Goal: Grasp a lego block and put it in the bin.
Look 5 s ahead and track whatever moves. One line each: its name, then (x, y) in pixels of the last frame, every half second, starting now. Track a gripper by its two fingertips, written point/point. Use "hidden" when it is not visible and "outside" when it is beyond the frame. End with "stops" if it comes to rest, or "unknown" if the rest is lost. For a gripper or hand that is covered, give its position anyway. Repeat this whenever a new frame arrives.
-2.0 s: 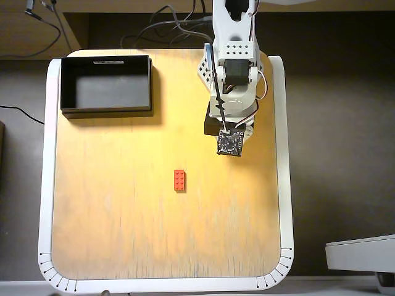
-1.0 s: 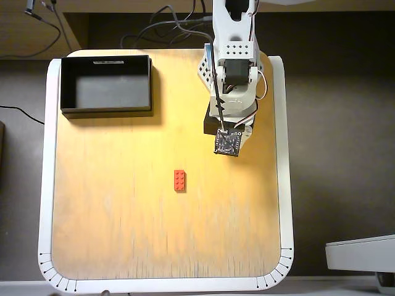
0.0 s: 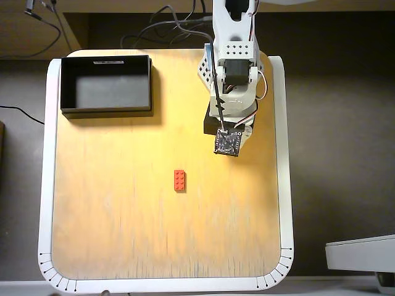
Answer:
gripper: (246, 208)/(246, 208) (246, 208)/(246, 208) (246, 208)/(246, 208) (244, 209)/(244, 209) (242, 230)/(242, 230) (179, 240)/(183, 239) (127, 242)/(142, 238) (123, 251)/(138, 245) (119, 259)/(134, 253) (129, 265)/(142, 257) (140, 271)/(151, 261)

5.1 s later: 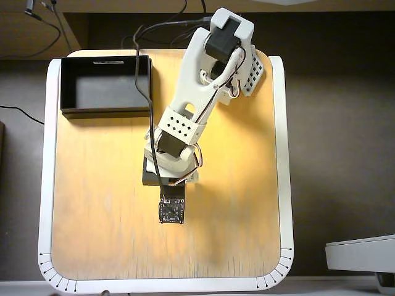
red lego block: hidden hidden hidden hidden hidden (94, 79) (95, 61) (104, 67) hidden hidden (107, 86)
gripper: (140, 271)/(152, 261) (141, 273)/(151, 263) (142, 273)/(144, 270) (137, 273)/(140, 270) (107, 248)/(109, 247) (24, 136)/(28, 138) outside/(2, 51) (7, 76)/(12, 78) (11, 92)/(15, 92) (14, 101)/(27, 103) (8, 86)/(13, 88)

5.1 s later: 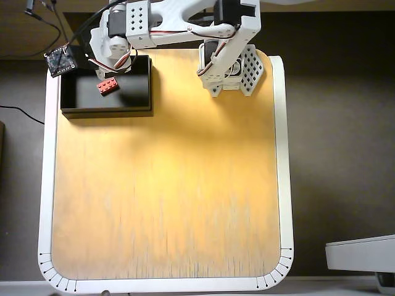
gripper: (7, 82)/(9, 82) (22, 97)/(22, 97) (101, 189)/(101, 190) (229, 249)/(229, 249) (254, 220)/(254, 220) (247, 207)/(247, 207) stops

